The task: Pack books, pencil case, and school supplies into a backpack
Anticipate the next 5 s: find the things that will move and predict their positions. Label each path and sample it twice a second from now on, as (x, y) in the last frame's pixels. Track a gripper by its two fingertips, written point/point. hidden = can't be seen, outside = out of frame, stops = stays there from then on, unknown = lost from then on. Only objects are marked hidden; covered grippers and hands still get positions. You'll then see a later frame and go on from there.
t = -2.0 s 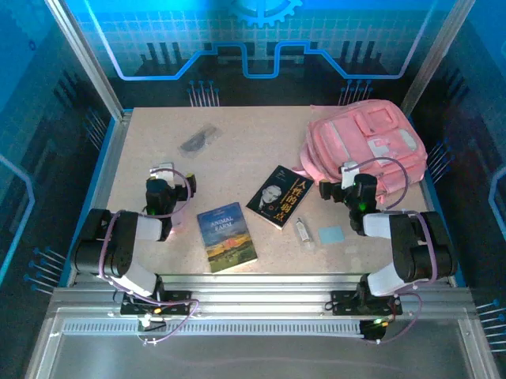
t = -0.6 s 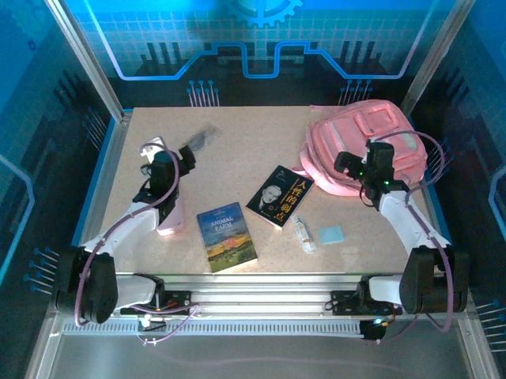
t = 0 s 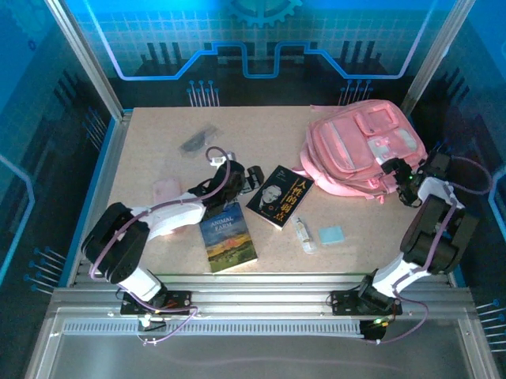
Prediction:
pink backpack: (364, 148) (357, 143) (327, 139) (302, 135) (293, 133) (293, 133) (293, 133) (291, 134) (291, 134) (299, 138) (305, 142)
robot's left gripper: (230, 177)/(254, 168) (244, 180)/(268, 172) (273, 172)/(292, 169) (304, 169)/(316, 172) (303, 160)/(316, 163) (306, 157)/(312, 158) (311, 155)/(313, 155) (307, 159)/(308, 159) (301, 164)/(302, 164) (254, 166)/(254, 166) (287, 164)/(287, 164)
robot's right gripper: (390, 168)/(402, 190) (381, 172)/(381, 173) (342, 159)/(342, 159) (323, 149)/(323, 149) (319, 145)/(319, 145) (318, 148)/(318, 148) (317, 146)/(317, 146) (316, 149)/(316, 150) (317, 153)/(317, 153) (326, 152)/(326, 152) (333, 144)/(341, 161)

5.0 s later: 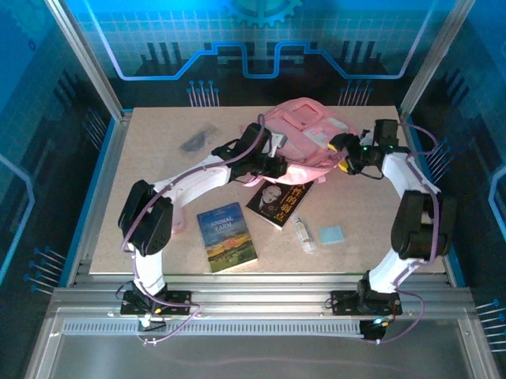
pink backpack: (304, 141) (309, 144) (309, 145) (308, 146) (296, 147) (292, 143) (290, 142) (296, 143) (307, 141) (317, 140) (338, 144)
robot's left gripper: (285, 165)/(285, 165) (305, 173)/(305, 173) (298, 183)/(298, 183) (260, 167)/(260, 167) (272, 181)/(272, 181) (299, 171)/(299, 171) (308, 179)/(308, 179) (287, 181)/(287, 181) (246, 161)/(246, 161) (259, 143)/(266, 143) (252, 160)/(269, 159)
robot's right gripper: (332, 143)/(340, 160) (314, 163)/(321, 180) (314, 172)/(314, 172) (324, 174)/(324, 174) (335, 167)/(335, 167) (342, 148)/(353, 164) (324, 168)/(330, 182) (334, 171)/(334, 173) (335, 171)/(335, 173) (346, 167)/(346, 168) (367, 176)/(367, 178)

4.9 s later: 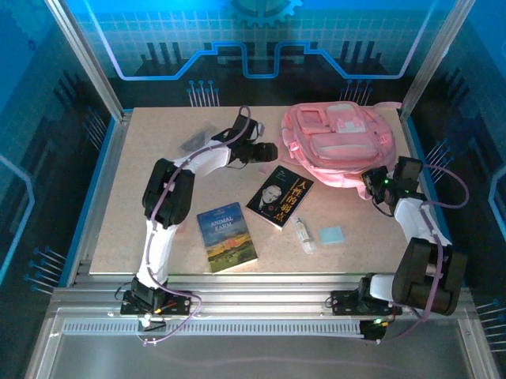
pink backpack: (338, 143) (336, 149) (336, 149) (336, 149) (336, 148) (336, 148) (336, 148) (336, 148) (336, 148) (336, 148) (331, 150)
black book with portrait: (280, 197) (280, 197) (280, 197) (278, 196) (275, 195) (271, 187) (266, 172) (260, 158) (258, 150) (293, 143) (326, 146)
robot's left gripper: (257, 153)/(274, 152) (244, 174)/(261, 173) (245, 180)/(262, 179) (248, 188)/(264, 187) (250, 190)/(264, 187) (268, 189)/(277, 185) (262, 185)/(265, 184) (254, 151)/(256, 150) (255, 156)/(256, 154) (264, 159)/(268, 146) (289, 170)/(301, 159)
robot's right gripper: (368, 174)/(368, 176) (353, 178)/(363, 196) (306, 189)/(317, 198) (294, 193)/(303, 199) (290, 191)/(298, 196) (289, 190)/(297, 195) (281, 181)/(295, 192) (278, 159)/(291, 178) (269, 157)/(272, 176) (289, 158)/(289, 159) (365, 150)/(366, 152)

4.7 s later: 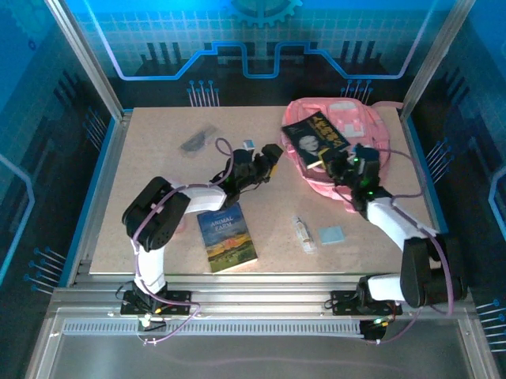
pink backpack: (336, 148) (327, 151) (318, 155) (303, 158) (289, 159) (289, 159) (289, 159) (289, 159) (289, 158) (292, 152) (291, 151)
black book with portrait: (315, 140) (333, 151) (351, 162) (352, 164) (343, 158) (355, 157) (367, 156) (379, 155) (388, 155) (385, 153) (348, 151)
robot's left gripper: (275, 160)/(282, 147) (300, 168)/(311, 160) (297, 170)/(297, 170) (264, 184)/(264, 184) (261, 171)/(272, 171) (282, 167)/(294, 177) (284, 177)/(295, 190) (290, 182)/(290, 183) (293, 171)/(293, 171) (290, 135)/(290, 135) (296, 130)/(296, 130)
robot's right gripper: (324, 150)/(325, 152) (376, 155)/(377, 157) (381, 166)/(382, 168) (360, 180)/(361, 182) (355, 163)/(356, 165) (377, 165)/(377, 167) (381, 168)/(382, 170) (384, 169)/(385, 171) (397, 169)/(398, 171) (392, 168)/(392, 170) (332, 162)/(333, 164)

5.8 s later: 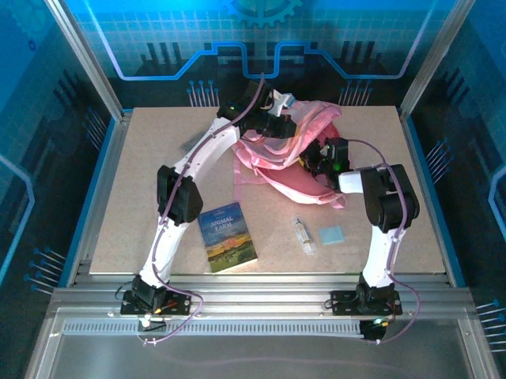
Animal Farm book: (227, 238) (227, 238) (227, 238) (227, 238) (227, 238) (226, 238) (224, 237) (228, 228) (236, 213) (243, 197) (249, 181)
robot's left gripper: (296, 130)/(296, 130) (297, 129)/(297, 129) (284, 147)/(296, 147) (233, 186)/(250, 184) (198, 225)/(217, 220) (195, 240)/(212, 234) (195, 240)/(210, 235) (195, 238)/(213, 231) (200, 191)/(222, 179) (217, 177)/(235, 166) (229, 171)/(231, 169)
robot's right gripper: (299, 147)/(300, 152) (328, 141)/(335, 158) (344, 151)/(358, 163) (287, 191)/(301, 195) (251, 219)/(265, 217) (235, 224)/(249, 221) (227, 220)/(236, 219) (232, 221)/(232, 221) (251, 181)/(251, 181) (258, 176)/(258, 176) (262, 172)/(263, 172)

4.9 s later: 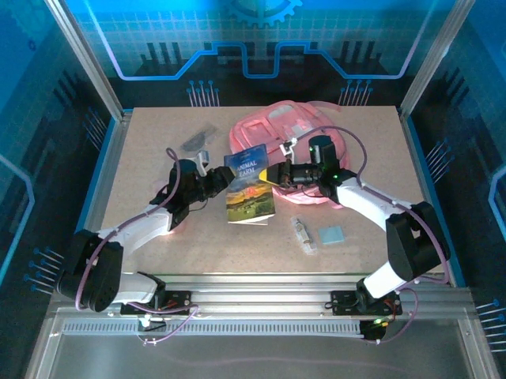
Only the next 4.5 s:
Animal Farm book: (249, 184) (250, 168) (251, 152) (251, 140) (261, 138) (316, 131) (382, 140) (381, 158) (389, 157) (386, 155)
robot's left gripper: (229, 172)/(233, 169) (231, 165)/(231, 165) (221, 135)/(222, 134) (227, 134)/(227, 134) (226, 136)/(226, 136) (267, 142)/(280, 137) (296, 159)/(312, 167) (292, 169)/(305, 182) (299, 175)/(299, 175) (293, 138)/(293, 138)
robot's right gripper: (261, 173)/(261, 173) (263, 169)/(273, 176) (269, 164)/(281, 182) (261, 151)/(262, 172) (266, 152)/(266, 153) (327, 140)/(328, 142) (390, 158)/(391, 159) (388, 172)/(389, 174) (394, 173)/(394, 174) (396, 171)/(396, 173)

